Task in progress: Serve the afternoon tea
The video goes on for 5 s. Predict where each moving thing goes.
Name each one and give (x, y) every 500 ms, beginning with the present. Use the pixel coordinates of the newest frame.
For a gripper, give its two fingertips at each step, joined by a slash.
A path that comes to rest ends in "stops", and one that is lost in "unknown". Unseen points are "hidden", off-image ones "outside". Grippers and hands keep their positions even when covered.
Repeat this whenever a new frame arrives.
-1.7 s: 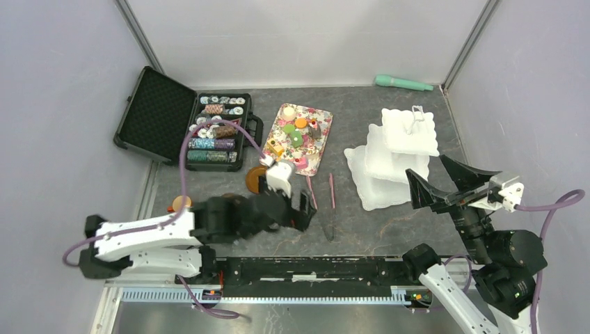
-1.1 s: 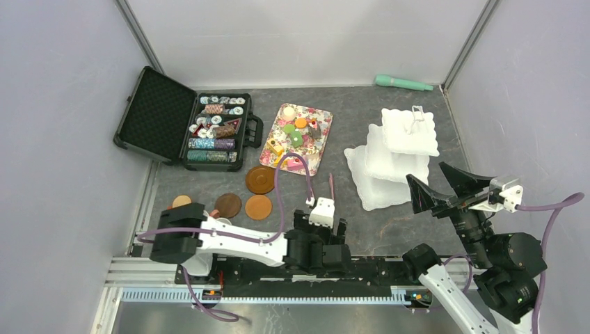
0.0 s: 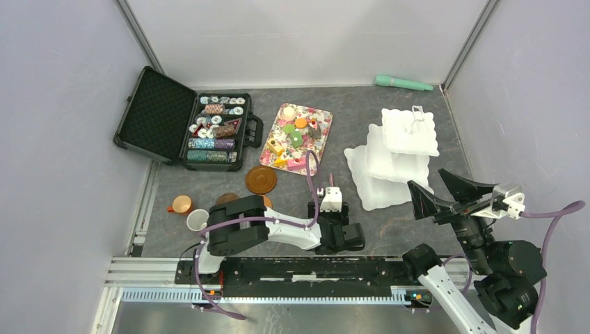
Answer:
pink-tipped tongs: (323, 206) (327, 208) (317, 199) (299, 180) (303, 164) (307, 148) (309, 140) (310, 141) (311, 140) (308, 138) (339, 149)
chocolate cake slice: (314, 129) (314, 129) (314, 129) (314, 129) hidden hidden hidden hidden hidden hidden (360, 137)
robot's left gripper: (316, 211)/(338, 211) (319, 212)/(335, 213) (318, 210)/(334, 215) (287, 182)/(303, 185) (280, 149)/(295, 150) (296, 136)/(310, 137) (301, 137)/(315, 137) (304, 139)/(318, 139) (309, 142)/(316, 142) (310, 142)/(318, 143) (337, 152)/(343, 154)
robot's right gripper: (410, 177)/(439, 167) (410, 177)/(438, 167) (417, 176)/(446, 167) (407, 175)/(436, 168) (389, 170)/(419, 161) (391, 167)/(421, 159) (401, 162)/(431, 157) (401, 162)/(432, 158) (404, 162)/(434, 159) stops

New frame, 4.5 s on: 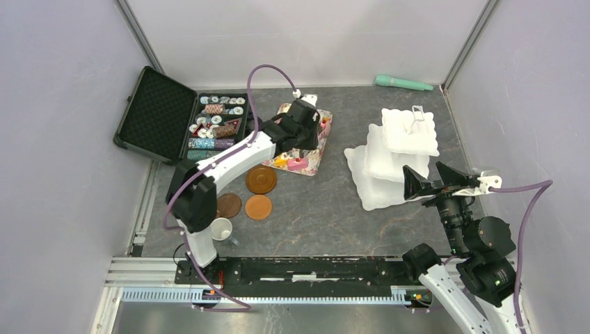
pink-tipped tongs: (308, 138) (339, 149) (351, 164) (352, 163) (329, 154) (301, 145) (293, 147) stops
robot's left gripper: (310, 142)/(317, 143) (336, 152)/(342, 154) (349, 167)/(356, 170) (346, 164)/(357, 169) (333, 157)/(345, 162) (288, 145)/(302, 146) (284, 144)/(299, 143) (287, 148)/(302, 147) (290, 151)/(303, 150) (290, 151)/(301, 151) (297, 145)/(307, 145)

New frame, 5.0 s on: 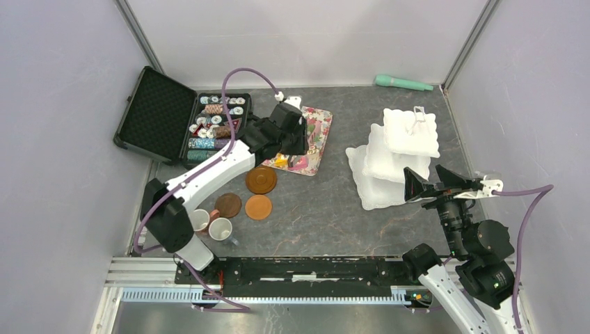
pink-tipped tongs: (293, 149) (340, 200) (370, 205) (384, 203) (389, 201) (390, 199) (392, 197) (365, 199) (337, 201) (314, 183) (307, 165)
green roll cake: hidden (357, 187) (385, 191) hidden hidden hidden hidden hidden (404, 185) stops
robot's left gripper: (298, 147)/(309, 148) (330, 201)/(339, 206) (360, 206)/(369, 212) (380, 200)/(389, 206) (388, 196)/(397, 202) (386, 195)/(395, 201) (382, 195)/(395, 204) (376, 195)/(389, 204) (335, 204)/(346, 213) (287, 167)/(301, 169) (296, 160)/(310, 161)

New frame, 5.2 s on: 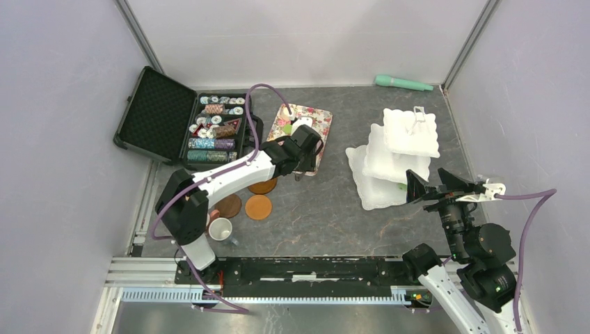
pink-tipped tongs: (304, 160) (307, 164) (307, 163) (311, 166) (315, 169) (319, 172) (342, 188) (360, 193) (361, 193) (354, 192) (333, 188)
small fruit-topped cake: hidden hidden hidden hidden hidden (332, 161) (355, 175) (372, 182) stops
robot's left gripper: (297, 162)/(312, 163) (298, 165)/(312, 166) (298, 163)/(314, 165) (300, 165)/(312, 166) (300, 160)/(311, 161) (311, 174)/(321, 177) (333, 193)/(344, 197) (350, 196)/(359, 200) (349, 193)/(364, 200) (345, 190)/(361, 197) (311, 193)/(326, 200)

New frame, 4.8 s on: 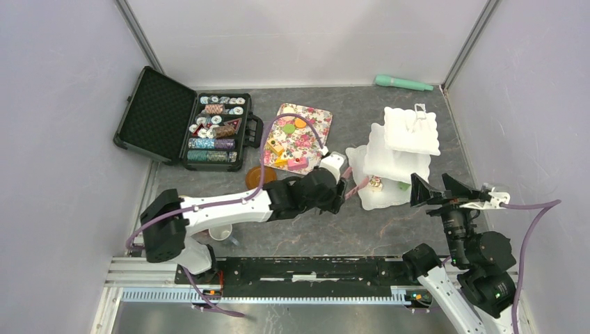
pink-tipped tongs: (343, 192) (317, 181) (292, 171) (292, 178) (297, 188) (300, 193) (301, 188) (302, 184) (305, 184) (310, 185) (323, 188)
pink cake slice: (297, 163) hidden hidden hidden hidden hidden (297, 163) (299, 161) hidden (321, 165) (334, 170)
robot's left gripper: (328, 192)/(343, 199) (283, 181)/(300, 185) (280, 173)/(297, 173) (284, 179)/(302, 177) (291, 178)/(310, 177) (285, 198)/(309, 201) (291, 201)/(310, 204) (299, 192)/(312, 193) (299, 188)/(312, 190) (300, 185)/(312, 189) (311, 194)/(322, 200)

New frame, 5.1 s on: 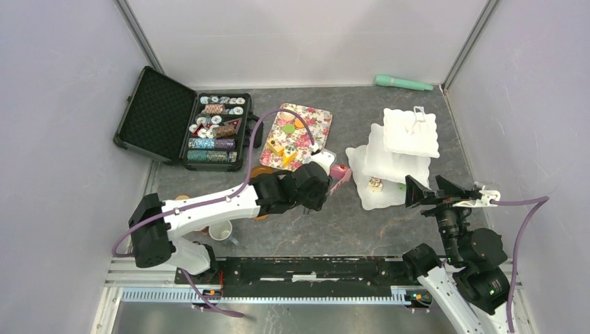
pink-tipped tongs: (327, 189) (338, 182) (347, 177) (348, 178) (350, 179) (349, 179) hidden hidden hidden hidden hidden
pink cake slice: (339, 172) (351, 167) (360, 163) hidden hidden hidden hidden hidden (362, 166) stops
robot's left gripper: (314, 192)/(325, 198) (326, 185)/(337, 192) (335, 175)/(345, 183) (341, 177)/(350, 184) (341, 175)/(353, 185) (336, 175)/(348, 186) (305, 180)/(318, 190) (263, 168)/(277, 172) (268, 172)/(282, 175) (275, 173)/(286, 175) (277, 171)/(288, 173)

